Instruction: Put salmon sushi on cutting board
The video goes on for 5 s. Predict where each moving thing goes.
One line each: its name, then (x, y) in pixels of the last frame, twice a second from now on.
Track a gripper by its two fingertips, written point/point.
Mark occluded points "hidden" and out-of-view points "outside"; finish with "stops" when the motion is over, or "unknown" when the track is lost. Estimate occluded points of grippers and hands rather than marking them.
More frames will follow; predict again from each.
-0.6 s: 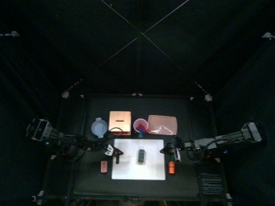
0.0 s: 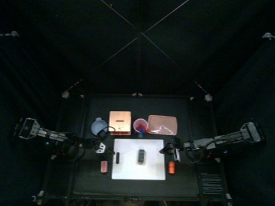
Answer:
salmon sushi: (104, 167) (104, 167) (104, 167) (104, 167) (104, 167) (104, 167) (106, 166) (108, 166) (118, 161) (127, 157) (129, 157)
robot's left gripper: (111, 151)/(115, 153) (106, 147)/(111, 149) (99, 141)/(107, 143) (98, 152)/(106, 153) (101, 161)/(109, 164) (99, 165)/(108, 167) (101, 166)/(109, 168) (104, 164)/(111, 166) (117, 157)/(124, 159) (126, 155)/(133, 157) (128, 156)/(136, 157)

